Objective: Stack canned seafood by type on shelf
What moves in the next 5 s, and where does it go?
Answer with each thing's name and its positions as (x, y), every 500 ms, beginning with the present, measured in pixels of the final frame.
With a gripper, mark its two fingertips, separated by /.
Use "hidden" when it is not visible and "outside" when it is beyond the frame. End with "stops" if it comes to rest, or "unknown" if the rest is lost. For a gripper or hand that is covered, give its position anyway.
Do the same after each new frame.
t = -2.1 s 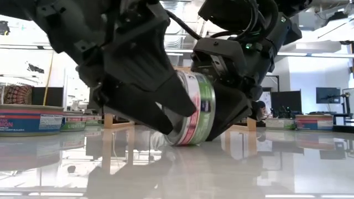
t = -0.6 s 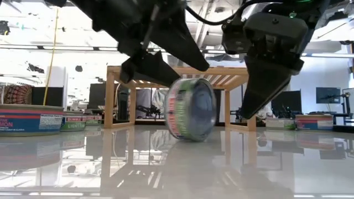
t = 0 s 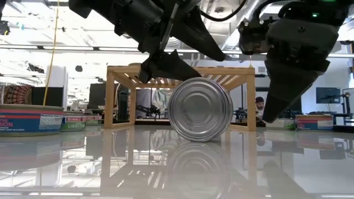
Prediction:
green and white tuna can: (200, 109) (191, 109) (176, 109) (168, 109) (161, 109) (170, 109) (173, 109) stops
robot's left gripper: (205, 80)/(222, 58) (200, 55)/(212, 35) (158, 88)/(165, 83) (155, 111)/(155, 111) (144, 114)/(136, 107) (159, 105)/(155, 93) (150, 110)/(146, 99) (150, 80)/(148, 69) (141, 78)/(142, 65) (111, 83)/(109, 71) (86, 65)/(79, 49)
robot's right gripper: (267, 120)/(267, 120) (279, 113)/(281, 113) (278, 112)/(281, 113) (262, 105)/(266, 107) (261, 104)/(265, 107) (242, 95)/(250, 101) (244, 86)/(265, 103) (263, 84)/(284, 104) (267, 86)/(284, 104) (252, 86)/(272, 104) (211, 74)/(235, 84)

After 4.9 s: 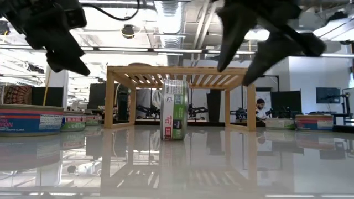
green and white tuna can: (174, 109) (174, 109) (174, 109) (174, 109) (160, 110) (141, 109) (106, 126) (99, 129) stops
robot's left gripper: (88, 70)/(82, 54) (75, 72)/(65, 59) (70, 77)/(60, 65) (69, 77)/(58, 65) (69, 77)/(58, 65) (69, 77)/(58, 66) (69, 77)/(58, 66) (70, 78)/(66, 62) (74, 86)/(82, 66) (93, 82)/(112, 65) (80, 83)/(105, 63)
robot's right gripper: (220, 72)/(244, 85) (180, 67)/(205, 79) (168, 59)/(200, 77) (162, 56)/(200, 78) (151, 105)/(192, 121) (158, 105)/(165, 108) (147, 96)/(147, 96) (146, 80)/(153, 84) (182, 99)/(189, 101) (236, 105)/(236, 105) (274, 106)/(274, 106)

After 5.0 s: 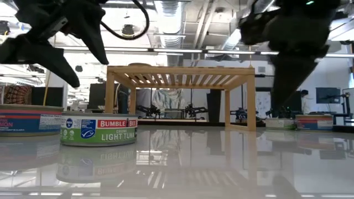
green and white tuna can: (99, 129) (99, 129) (99, 129) (99, 129) (99, 129) (99, 129) (92, 128) (92, 127) (93, 126) (94, 124) (95, 119)
robot's left gripper: (80, 83)/(105, 63) (76, 85)/(104, 62) (71, 94)/(102, 72) (58, 102)/(89, 86) (53, 116)/(86, 99) (55, 116)/(87, 99) (58, 115)/(90, 96) (45, 112)/(80, 91) (48, 133)/(89, 102) (47, 136)/(89, 103) (79, 130)/(115, 99)
robot's right gripper: (274, 106)/(274, 106) (225, 67)/(226, 70) (195, 59)/(198, 71) (153, 77)/(166, 96) (134, 102)/(145, 116) (136, 105)/(144, 115) (132, 120)/(140, 130) (137, 126)/(141, 130) (136, 126)/(140, 130) (139, 129)/(143, 133) (144, 134)/(147, 138)

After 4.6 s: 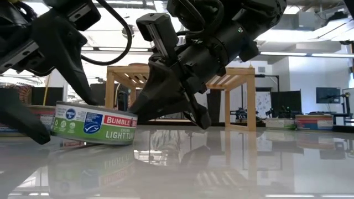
green and white tuna can: (94, 123) (95, 118) (96, 113) (97, 97) (132, 48) (178, 34) (191, 30) (193, 10) (194, 15) stops
robot's left gripper: (51, 136)/(93, 104) (80, 129)/(116, 99) (83, 127)/(107, 107) (89, 107)/(104, 94) (130, 55)/(140, 42) (191, 34)/(196, 21) (193, 29)/(194, 17) (195, 15)/(196, 5) (196, 20)/(197, 10) stops
robot's right gripper: (140, 130)/(144, 134) (145, 136)/(149, 139) (147, 134)/(150, 137) (166, 135)/(169, 139) (225, 114)/(226, 116) (239, 68)/(240, 71) (232, 34)/(232, 36) (219, 7)/(220, 15) (214, 2)/(214, 25) (201, 12)/(204, 34) (191, 10)/(193, 28)

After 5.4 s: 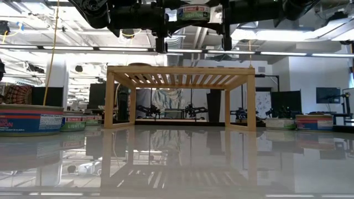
green and white tuna can: (194, 15) (194, 17) (194, 20) (195, 25) (197, 31) (206, 46) (213, 56) (217, 62) (218, 64) (218, 65) (217, 67)
robot's left gripper: (196, 21)/(197, 9) (196, 22)/(197, 9) (195, 32)/(197, 17) (195, 35)/(197, 20) (193, 38)/(195, 24) stops
robot's right gripper: (191, 13)/(192, 26) (191, 13)/(193, 26) (192, 16)/(193, 29) (193, 23)/(194, 35) (194, 27)/(196, 39) (202, 38)/(205, 48) (208, 50)/(212, 59) (212, 60)/(217, 69) (212, 60)/(218, 72) (213, 61)/(219, 72) (214, 63)/(221, 73)

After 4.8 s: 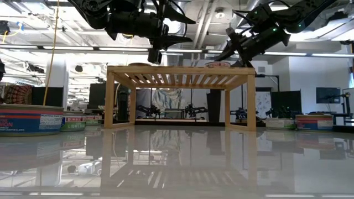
blue and pink salmon can: (25, 120) (25, 120) (25, 120) (25, 120) (25, 120) (25, 120) (25, 120) (29, 120) (35, 120) (40, 121) (72, 122)
robot's left gripper: (192, 40)/(195, 25) (192, 40)/(195, 26) (193, 40)/(195, 25) (189, 45)/(191, 30) (150, 42)/(154, 31) (126, 45)/(133, 34) (108, 53)/(115, 38) (85, 59)/(94, 44) (17, 94)/(28, 90) (7, 105)/(17, 92) (54, 84)/(64, 66)
robot's right gripper: (213, 62)/(220, 72) (218, 59)/(225, 69) (237, 40)/(243, 53) (253, 27)/(259, 40) (254, 25)/(260, 35) (264, 69)/(274, 78) (271, 57)/(278, 71) (236, 57)/(243, 77) (209, 68)/(217, 84) (199, 57)/(206, 73) (201, 56)/(208, 73)

